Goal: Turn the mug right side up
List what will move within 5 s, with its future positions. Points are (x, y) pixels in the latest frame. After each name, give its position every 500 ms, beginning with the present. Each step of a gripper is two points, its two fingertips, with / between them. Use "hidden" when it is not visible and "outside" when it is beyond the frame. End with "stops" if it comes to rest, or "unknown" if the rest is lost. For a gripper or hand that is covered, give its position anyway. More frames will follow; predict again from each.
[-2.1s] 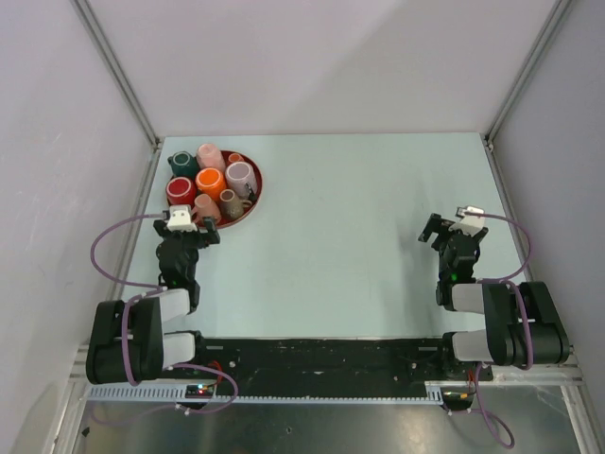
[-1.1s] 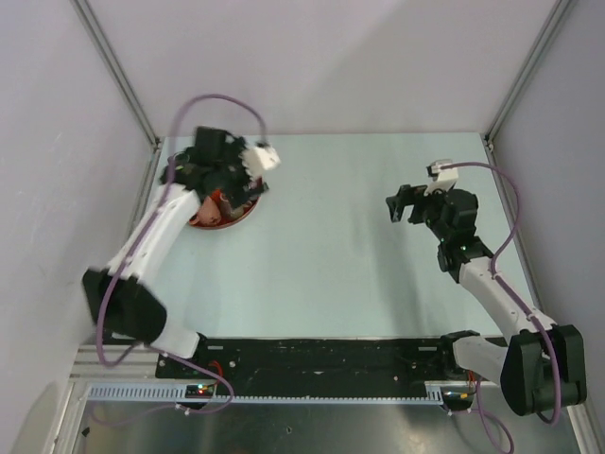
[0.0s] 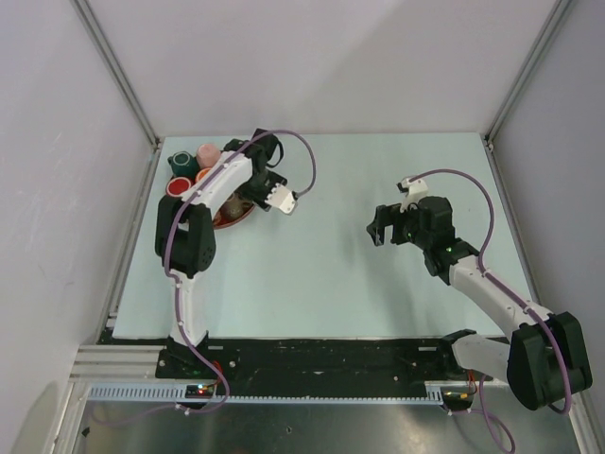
mauve mug with black handle: hidden hidden hidden hidden hidden hidden (309, 155) (331, 170) (413, 201) (482, 252) (484, 260)
robot's left gripper: (260, 185)/(250, 199) (257, 184)/(246, 195) (257, 185)/(250, 192) (253, 192)/(252, 193) (260, 182)/(260, 182) (278, 129)/(278, 130) (316, 135)/(316, 135) (323, 142)/(324, 142) (275, 129)/(298, 146) (242, 176)/(258, 201) (231, 189)/(238, 216)
robot's right gripper: (368, 227)/(396, 220) (367, 229)/(395, 222) (366, 229)/(394, 223) (366, 229)/(394, 223) (366, 226)/(393, 220) (356, 208)/(382, 201) (333, 166)/(347, 154) (317, 172)/(317, 171) (391, 195)/(393, 196) (474, 251)/(476, 252) (463, 246)/(480, 257)

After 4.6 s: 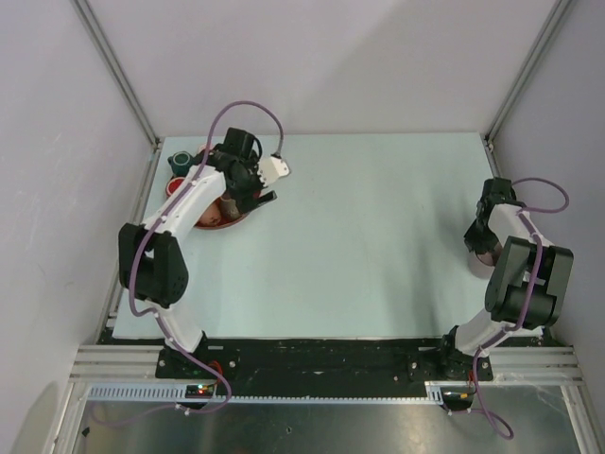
small brown mug: (233, 202) hidden hidden (233, 202) (235, 197) (242, 182) (266, 158) (286, 165) (304, 186) (315, 230) (324, 281)
robot's left gripper: (238, 182)/(251, 209) (232, 189)/(237, 216) (246, 182)/(247, 206) (249, 189)/(250, 207) (245, 202)/(245, 202) (252, 174)/(252, 174) (279, 139)/(279, 139) (305, 148)/(305, 148) (294, 136)/(309, 154) (220, 153)/(243, 174) (168, 207)/(185, 213)
robot's right gripper: (473, 251)/(475, 253) (459, 240)/(485, 257) (454, 224)/(484, 241) (445, 224)/(475, 239) (442, 223)/(472, 239) (409, 220)/(440, 227) (318, 199)/(336, 191) (295, 169)/(306, 162) (297, 177)/(298, 177) (316, 286)/(317, 285) (320, 297)/(323, 290)

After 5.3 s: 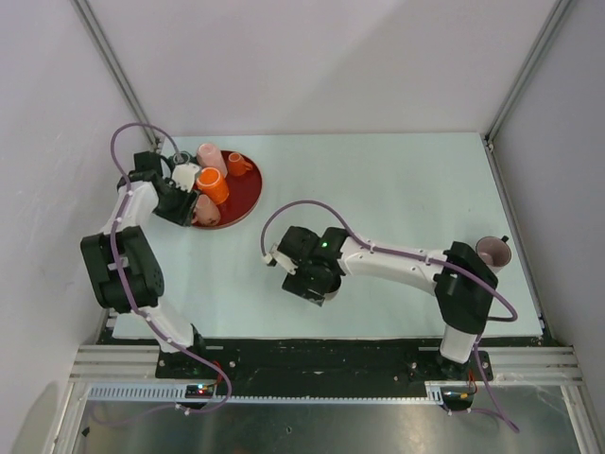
salmon pink mug: (205, 210) (207, 210) (210, 209) (227, 171) (256, 150) (300, 163) (356, 185) (412, 207) stops
robot's left gripper: (175, 217)/(190, 224) (188, 212)/(198, 219) (199, 219)/(201, 220) (211, 192)/(213, 193) (257, 167)/(258, 168) (263, 167)/(268, 170) (219, 166)/(245, 177) (179, 179)/(207, 185) (155, 194)/(184, 197) (153, 202)/(171, 209) (161, 183)/(186, 191)
robot's right gripper: (315, 300)/(324, 278) (315, 292)/(327, 268) (316, 289)/(329, 265) (298, 226)/(320, 211) (267, 155)/(276, 160) (271, 145)/(271, 145) (364, 150)/(365, 150) (405, 205)/(405, 205) (402, 212)/(410, 211) (388, 202)/(419, 201) (383, 212)/(415, 209)

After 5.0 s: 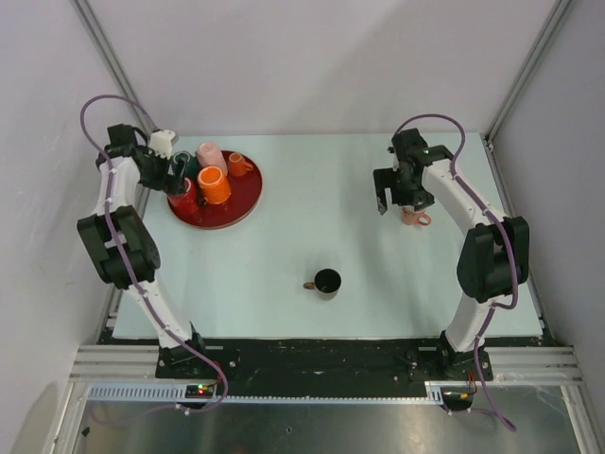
large orange mug with black handle: (215, 185) (215, 185) (215, 185) (223, 189) (229, 190) (231, 187) (246, 154) (273, 135) (299, 142) (310, 149) (320, 157)
robot's left gripper: (160, 183)/(186, 191) (178, 180)/(203, 184) (196, 169)/(220, 179) (207, 186)/(231, 193) (212, 196)/(230, 202) (221, 199)/(222, 200) (231, 184)/(232, 184) (267, 155)/(268, 155) (287, 165)/(288, 165) (292, 165)/(292, 166) (304, 178)/(304, 178)
robot's right gripper: (383, 212)/(415, 209) (381, 218)/(413, 213) (379, 222)/(410, 216) (377, 223)/(408, 216) (374, 226)/(405, 219) (372, 228)/(402, 220) (343, 212)/(370, 193) (319, 173)/(342, 142) (308, 158)/(330, 125) (341, 158)/(363, 122) (320, 161)/(339, 125)

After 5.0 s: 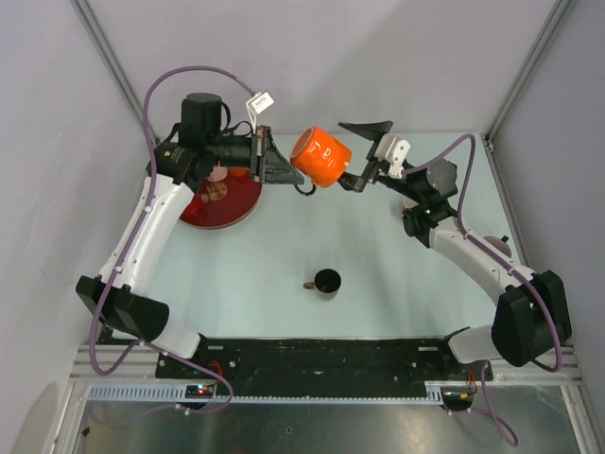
large orange mug with black handle: (320, 158) (320, 158) (334, 167) (327, 182) (316, 182) (290, 192) (207, 224) (161, 261) (146, 271) stops
robot's left gripper: (304, 179)/(304, 180) (300, 176)/(305, 180) (258, 135)/(286, 155) (300, 159)/(319, 187) (302, 160)/(312, 174) (289, 168)/(290, 169) (192, 222)/(194, 223) (130, 270)/(132, 270) (124, 268)/(143, 267) (103, 220)/(139, 223) (158, 174)/(189, 174)
robot's right gripper: (320, 160)/(339, 123) (330, 143)/(331, 142) (350, 172)/(352, 172) (333, 190)/(335, 190) (320, 187)/(322, 187) (306, 189)/(332, 194) (295, 183)/(322, 183) (288, 183)/(313, 179) (288, 183)/(313, 177) (295, 185)/(320, 179) (308, 196)/(333, 191)

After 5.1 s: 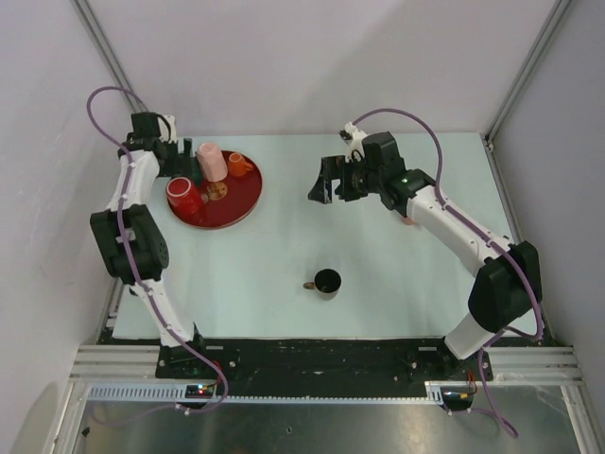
red mug: (185, 196) (185, 196) (201, 207) (215, 207) (216, 206) (213, 207) (218, 206) (236, 181) (256, 161) (254, 180) (244, 222)
robot's left gripper: (159, 176)/(190, 175) (171, 190)/(196, 188) (191, 198)/(215, 203) (211, 192)/(229, 207) (216, 178)/(235, 187) (218, 196)/(228, 200) (232, 195)/(233, 196) (246, 146)/(248, 147) (272, 134)/(273, 135) (274, 129)/(278, 133) (156, 111)/(194, 117)
robot's right gripper: (309, 196)/(334, 191) (311, 199)/(337, 195) (314, 199)/(340, 195) (318, 203)/(344, 198) (319, 205)/(346, 201) (319, 206)/(345, 202) (319, 206)/(346, 202) (308, 191)/(328, 185) (277, 170)/(283, 165) (265, 165)/(265, 165) (251, 230)/(251, 229)

